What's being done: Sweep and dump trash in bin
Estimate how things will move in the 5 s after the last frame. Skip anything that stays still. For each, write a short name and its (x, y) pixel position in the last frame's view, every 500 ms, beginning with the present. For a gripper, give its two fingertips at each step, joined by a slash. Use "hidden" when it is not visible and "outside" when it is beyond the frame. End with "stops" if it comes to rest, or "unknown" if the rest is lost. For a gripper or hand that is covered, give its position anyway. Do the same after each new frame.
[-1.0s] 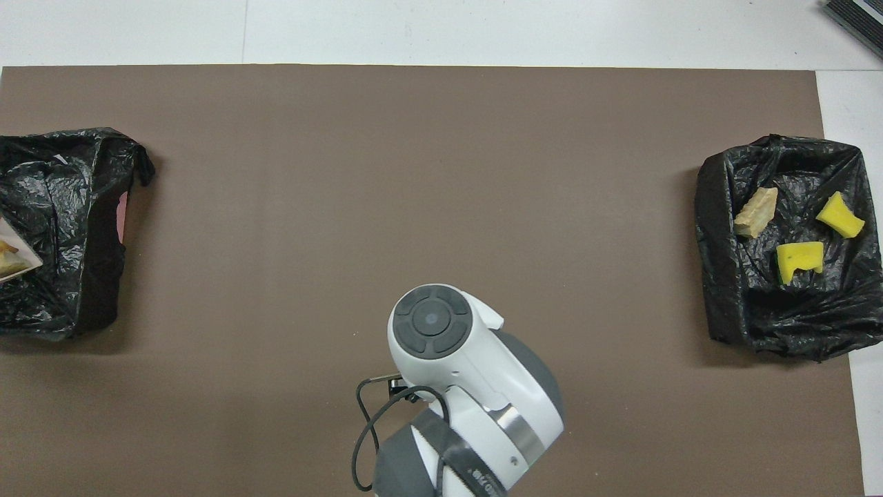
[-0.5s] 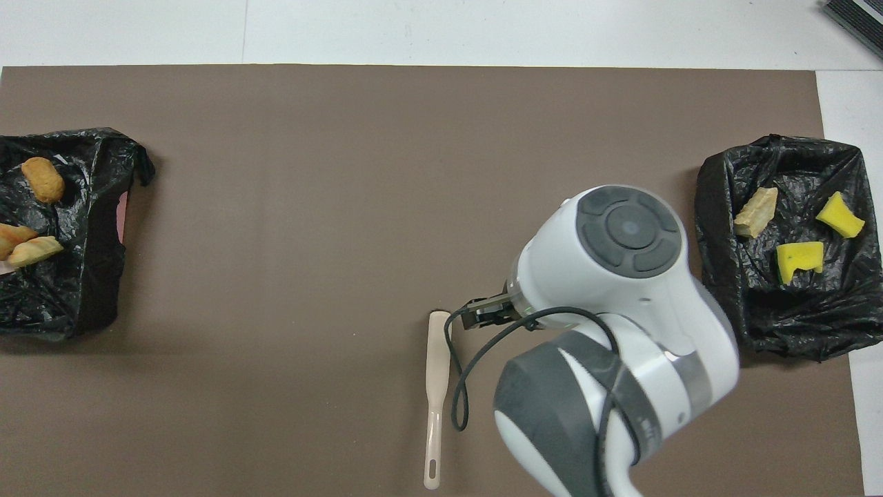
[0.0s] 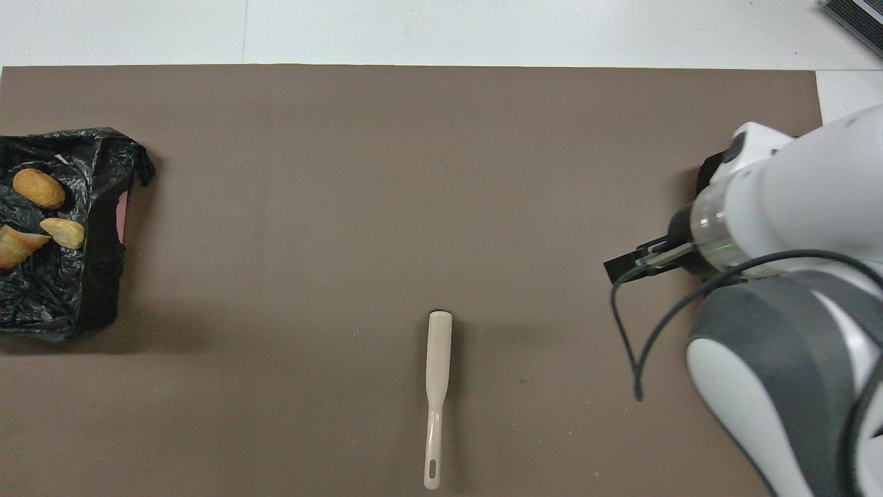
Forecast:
beige dustpan: hidden hidden (27, 138) (125, 106) (310, 125) (416, 166) (456, 185) stops
large tan food chunk: (18, 246) (25, 277) (26, 271) (26, 271) hidden (26, 271) (26, 271) (26, 271) hidden (26, 271) (26, 271)
robot's left gripper: outside outside outside (70, 179)/(45, 169) (307, 192)/(286, 189) (439, 235)/(421, 233) (457, 245)/(437, 245) (428, 226)/(375, 232) (285, 217)/(222, 217) (160, 233)/(87, 232) (94, 227)/(11, 229)
robot's right gripper: (684, 245)/(621, 268) (807, 240)/(737, 258) (866, 245)/(795, 255) (858, 245)/(787, 254) stops

